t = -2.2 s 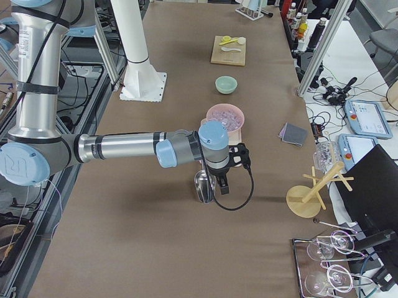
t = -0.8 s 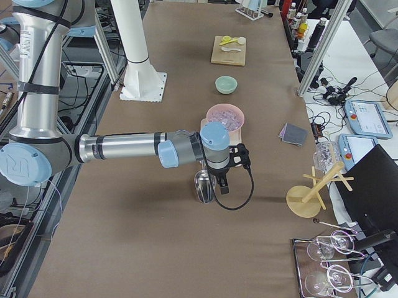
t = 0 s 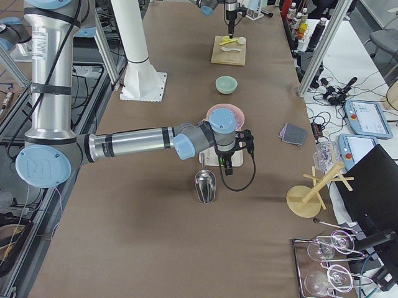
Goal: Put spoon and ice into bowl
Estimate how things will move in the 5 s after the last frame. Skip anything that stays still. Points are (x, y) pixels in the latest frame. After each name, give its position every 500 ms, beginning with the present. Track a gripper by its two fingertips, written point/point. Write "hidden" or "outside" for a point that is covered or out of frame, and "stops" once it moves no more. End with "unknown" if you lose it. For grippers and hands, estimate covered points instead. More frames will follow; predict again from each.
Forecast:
white spoon: (231, 50) (231, 50) (231, 50) (231, 50) (232, 54) (234, 60) (236, 66) (238, 74) (236, 82) (233, 85) (233, 85)
left gripper: (229, 176)/(228, 173) (234, 158)/(233, 155) (237, 145)/(236, 142) (235, 141)/(235, 139) (234, 137)/(234, 134) (233, 131)/(233, 128) (231, 125)/(231, 122) (228, 122)/(228, 120) (225, 122)/(225, 120) stops
right gripper: (231, 39)/(231, 37) (231, 46)/(231, 44) (231, 50)/(231, 49) (232, 51)/(232, 49) (233, 55)/(233, 53) (234, 61)/(234, 59) (236, 66)/(236, 65) (237, 75)/(237, 73) (238, 79)/(238, 77) (240, 76)/(240, 74) (242, 72)/(242, 69)

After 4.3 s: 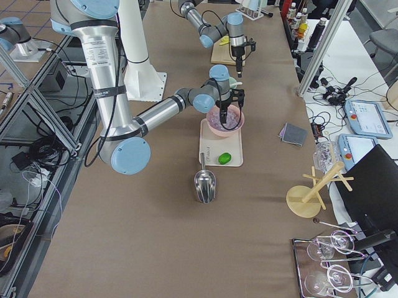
clear ice cube: (223, 122) (224, 120) (225, 117) (225, 113) (224, 102) (223, 90) (223, 80) hidden hidden (224, 86) (224, 86)
left gripper: (223, 124)/(223, 122) (224, 121)/(224, 119) (225, 118)/(225, 117) (225, 114)/(225, 112) (224, 102)/(224, 101) (223, 91)/(223, 89) (224, 84)/(224, 82) (236, 105)/(236, 103) (246, 129)/(246, 127) (254, 165)/(254, 162) (254, 179)/(254, 176)
right gripper: (239, 78)/(239, 75) (241, 73)/(241, 71) (243, 69)/(243, 66) (244, 62)/(244, 60) (244, 49)/(244, 47) (244, 36)/(244, 34) (244, 24)/(244, 22) outside outside outside outside

